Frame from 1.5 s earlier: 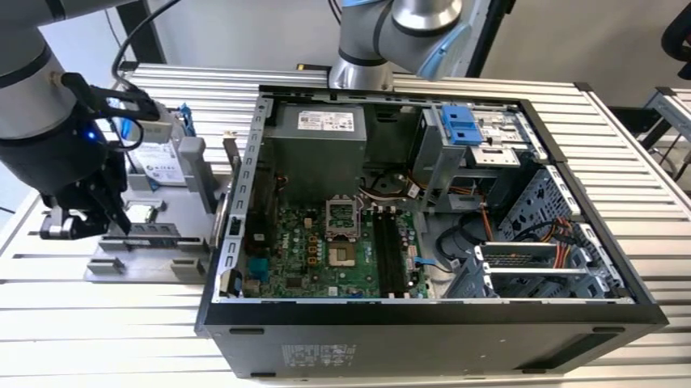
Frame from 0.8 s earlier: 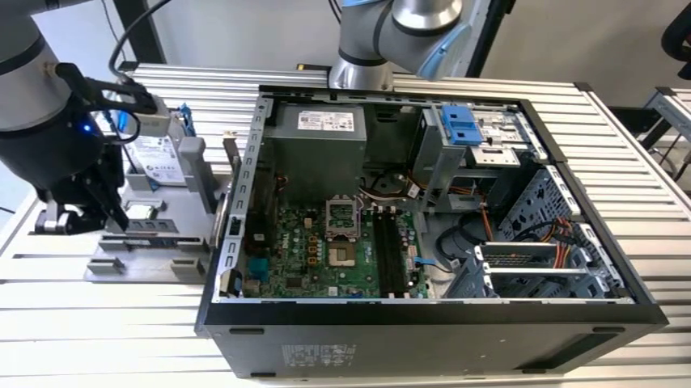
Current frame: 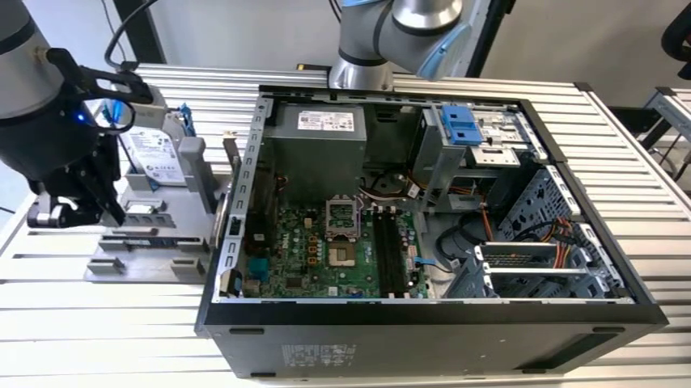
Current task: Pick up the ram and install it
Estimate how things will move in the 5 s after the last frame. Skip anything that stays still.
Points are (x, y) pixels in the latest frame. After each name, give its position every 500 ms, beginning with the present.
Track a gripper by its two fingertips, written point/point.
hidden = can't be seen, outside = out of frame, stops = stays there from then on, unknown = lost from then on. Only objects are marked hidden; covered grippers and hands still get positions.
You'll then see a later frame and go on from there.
RAM stick: (116, 221) (113, 216) (111, 212) (108, 207) (104, 202) (100, 197) (96, 192) (91, 186) (86, 179) (84, 174) (86, 173)
gripper: (114, 220)/(114, 220) (111, 215)/(111, 215) (108, 211)/(108, 211) (104, 206)/(104, 206) (101, 201)/(101, 201) (98, 196)/(98, 196) (94, 191)/(94, 191) (90, 185)/(90, 185) (85, 178)/(85, 178) (81, 171)/(81, 171) (80, 170)/(80, 170)

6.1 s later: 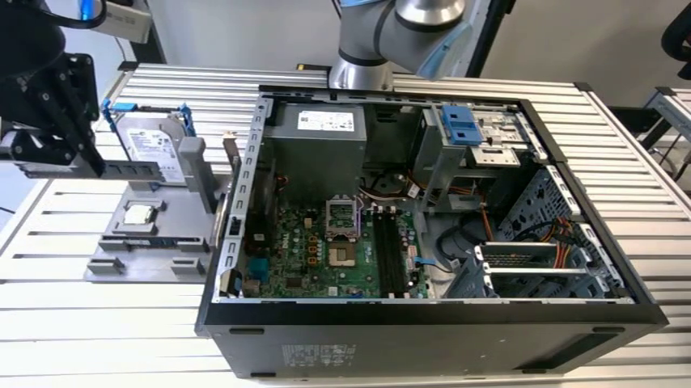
RAM stick: (91, 170) (102, 170) (114, 170) (128, 170) (141, 170) (153, 170) (165, 170) (178, 171) (188, 171) (198, 171) (208, 171)
gripper: (95, 170)/(95, 170) (107, 170)/(107, 170) (120, 171)/(120, 171) (134, 171)/(134, 171) (146, 171)/(146, 171) (159, 171)/(159, 171) (172, 171)/(172, 171) (183, 171)/(183, 171) (193, 171)/(193, 171) (203, 172)/(203, 172) (213, 172)/(213, 172)

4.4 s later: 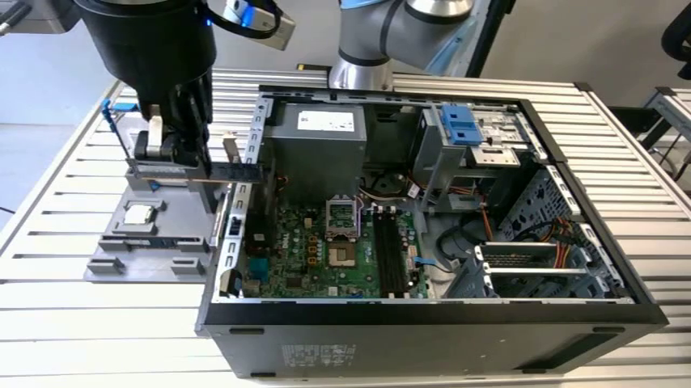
RAM stick: (197, 171) (206, 171) (215, 171) (224, 171) (236, 171) (251, 171) (261, 171) (271, 170) (281, 166) (291, 163) (301, 160)
gripper: (201, 172)/(201, 172) (211, 172)/(211, 172) (221, 172)/(221, 172) (230, 172)/(230, 172) (240, 172)/(240, 172) (252, 172)/(252, 172) (263, 172)/(263, 172) (274, 172)/(274, 172) (286, 170)/(286, 170) (297, 166)/(297, 166) (307, 162)/(307, 162)

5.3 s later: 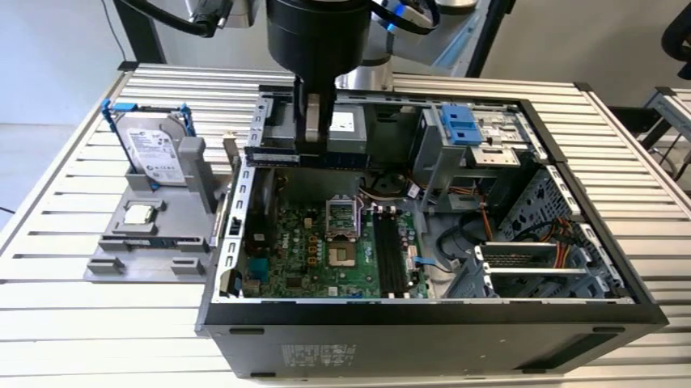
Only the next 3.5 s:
RAM stick: (307, 158) (315, 155) (323, 152) (331, 150) (340, 150) (351, 150) (362, 150) (368, 151)
gripper: (312, 160)/(312, 160) (320, 156)/(320, 156) (327, 153)/(327, 153) (333, 152)/(333, 152) (342, 152)/(342, 152) (352, 152)/(352, 152) (363, 152)/(363, 152) (373, 152)/(373, 152)

